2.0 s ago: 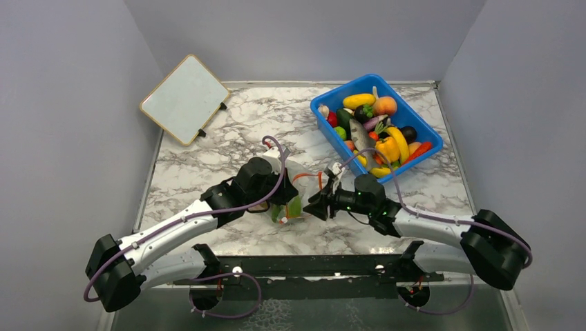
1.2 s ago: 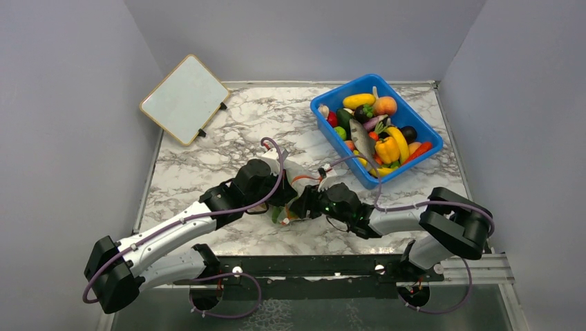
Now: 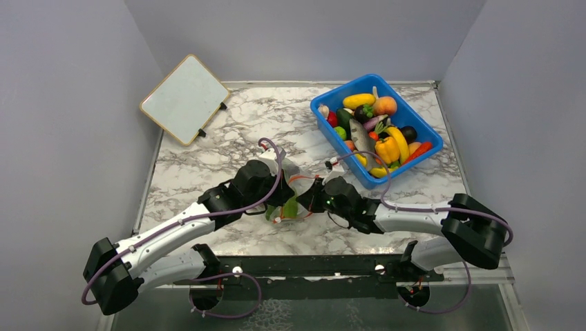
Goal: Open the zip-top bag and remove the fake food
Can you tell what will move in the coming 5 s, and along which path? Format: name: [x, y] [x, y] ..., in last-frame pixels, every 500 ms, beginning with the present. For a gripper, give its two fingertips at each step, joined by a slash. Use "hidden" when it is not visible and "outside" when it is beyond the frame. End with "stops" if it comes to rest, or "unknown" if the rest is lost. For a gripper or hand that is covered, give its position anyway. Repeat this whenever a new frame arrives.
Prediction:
clear zip-top bag with orange zipper: [288, 193] [287, 193] [279, 195] [278, 198] [277, 201] [278, 205] stops
toy pineapple: hidden hidden [260, 202] [260, 208] [259, 216] [262, 221] stops
small dark purple fruit: [292, 171] [292, 171] hidden hidden hidden hidden hidden hidden [268, 187] stops
robot's left gripper: [294, 192]/[294, 192] [296, 194]/[296, 194] [300, 192]/[300, 192] [300, 192]/[300, 192] [302, 195]/[302, 195] [304, 198]/[304, 198] [303, 194]/[308, 197] [250, 171]/[274, 170] [248, 186]/[258, 181] [257, 191]/[259, 190] [258, 191]/[259, 191]
robot's right gripper: [297, 198]/[298, 198] [291, 185]/[300, 190] [283, 167]/[291, 176] [274, 170]/[282, 177] [262, 177]/[271, 177] [276, 183]/[280, 182] [269, 191]/[278, 187] [272, 195]/[280, 192] [269, 195]/[276, 192] stops

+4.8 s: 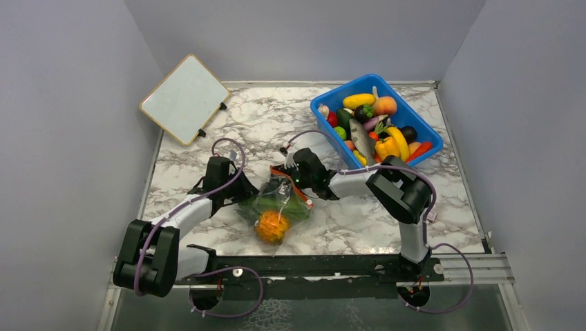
green leafy vegetable: [276, 207] [278, 208] [278, 208] [279, 209] [279, 209] [279, 209] [279, 209] [279, 209] [282, 210] [286, 211] [287, 215]
small dark purple fruit: [268, 187] [279, 185] [294, 178] [310, 169] hidden hidden hidden hidden [413, 144] stops
robot's left gripper: [258, 191]/[259, 191] [257, 191]/[258, 191] [248, 189]/[258, 185] [243, 185]/[255, 181] [242, 183]/[256, 178] [252, 171]/[265, 168] [288, 174]/[305, 177] [291, 173]/[313, 175] [299, 181]/[303, 181] [306, 181]/[306, 181] [310, 185]/[310, 185]
robot's right gripper: [262, 195]/[272, 191] [276, 191]/[284, 189] [290, 182]/[300, 181] [310, 170]/[320, 169] [364, 139]/[376, 141] [412, 140]/[423, 145] [407, 141]/[425, 148] [370, 148]/[380, 149] [338, 178]/[345, 174] [318, 197]/[322, 189] [304, 224]/[310, 215]

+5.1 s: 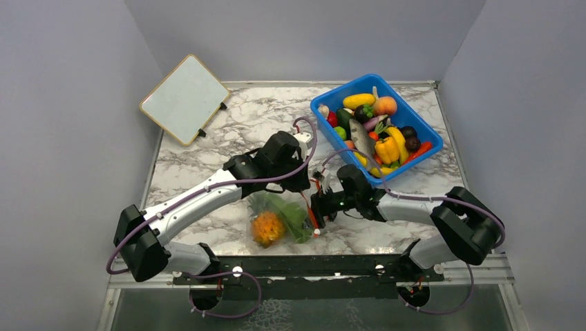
clear zip-top bag with orange zipper: [282, 210] [279, 211] [282, 207] [282, 202] [282, 203] [288, 202] [297, 204] [296, 207] [294, 210] [288, 210] [286, 210]
toy pineapple: [265, 221] [260, 220] [258, 205] [265, 192] [268, 194] [276, 205] [286, 213] [284, 212] [280, 211] [271, 209] [268, 205]
green leafy vegetable: [287, 216] [287, 219] [293, 211] [300, 205] [308, 203] [315, 193] [317, 184] [316, 203] [315, 214] [305, 217] [299, 214]
robot's left gripper: [310, 185]/[310, 185] [308, 189]/[308, 189] [308, 191]/[308, 191] [303, 194]/[303, 194] [294, 189]/[294, 189] [300, 193]/[300, 193] [296, 204]/[296, 204] [302, 205]/[302, 205] [303, 206]/[303, 206] [305, 203]/[305, 203] [279, 183]/[302, 190]
robot's right gripper: [302, 226]/[309, 217] [296, 228]/[299, 225] [296, 206]/[297, 205] [308, 198]/[309, 198] [321, 196]/[321, 197] [324, 186]/[325, 187] [321, 171]/[322, 171] [316, 206]/[320, 204] [312, 222]/[323, 217] [298, 223]/[312, 219] [303, 222]/[305, 221]

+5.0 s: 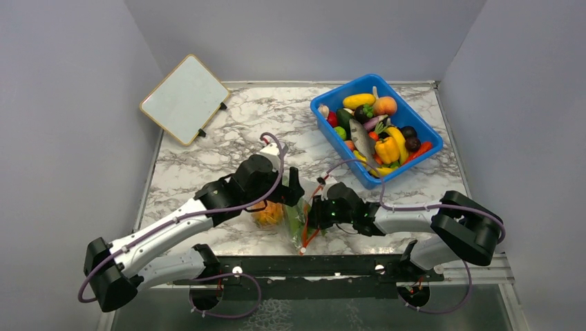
clear zip-top bag with orange zipper: [286, 210] [286, 210] [284, 209] [284, 208] [286, 199] [279, 200] [278, 196] [279, 190] [280, 191] [281, 193] [281, 196]
green leafy vegetable: [299, 214] [295, 208] [295, 208] [293, 207] [304, 195] [311, 196] [318, 190] [337, 162] [364, 137] [346, 127] [341, 122]
robot's left gripper: [280, 183]/[303, 191] [246, 200]/[269, 195] [261, 196]/[267, 194] [262, 195]/[262, 195] [256, 195]/[256, 195] [250, 195]/[250, 195] stops
robot's right gripper: [303, 222]/[305, 221] [296, 219]/[310, 216] [289, 222]/[304, 220] [294, 220]/[296, 219] [310, 201]/[311, 202] [313, 195]/[313, 196] [317, 189]/[317, 190] [334, 162]/[335, 162] [366, 143]/[368, 143] [358, 136]/[359, 135] [347, 134]/[349, 133]

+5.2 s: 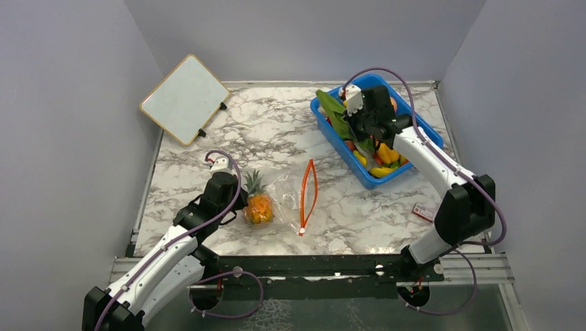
clear zip-top bag with orange zipper: [281, 197] [281, 197] [281, 197] [281, 198] [281, 198] [281, 199] [281, 201] [278, 201] [275, 202] [272, 202] [269, 204]
green leafy vegetable: [342, 121] [349, 126] [351, 137] stops
robot's right gripper: [350, 132]/[351, 131] [356, 137]/[358, 136] [349, 151]/[363, 145] [353, 129]/[362, 126] [352, 146]/[356, 145] [335, 158]/[341, 156] [313, 194]/[318, 192] [296, 204]/[301, 203] [281, 207]/[287, 208] [268, 207]/[276, 208] [262, 211]/[277, 211]

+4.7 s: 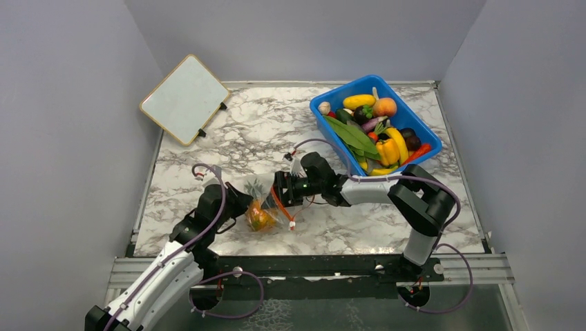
clear zip-top bag with orange zipper: [270, 202] [269, 205] [267, 208] [270, 209] [273, 210] [271, 214] [268, 217] [274, 209] [278, 208] stops
toy pineapple: [258, 209] [259, 210] [260, 210] [261, 213] [260, 216] [260, 220] [259, 223] [269, 213] [271, 212] [272, 215] [278, 219]
robot's left gripper: [252, 197]/[252, 197] [253, 200]/[253, 200] [252, 200]/[252, 200] [251, 201]/[252, 201] [248, 207]/[251, 205] [251, 211]/[251, 211] [251, 208]/[251, 208] [251, 201]/[251, 201] [251, 201]/[251, 201] [257, 209]/[257, 209] [260, 210]/[260, 210]
robot's right gripper: [262, 208]/[275, 208] [260, 212]/[274, 213] [263, 209]/[274, 211] [278, 200]/[288, 201] [271, 213]/[285, 215] [261, 217]/[273, 220] [256, 220]/[270, 222] [279, 205]/[292, 204] [285, 203]/[301, 202] [263, 204]/[279, 206] [264, 210]/[275, 212]

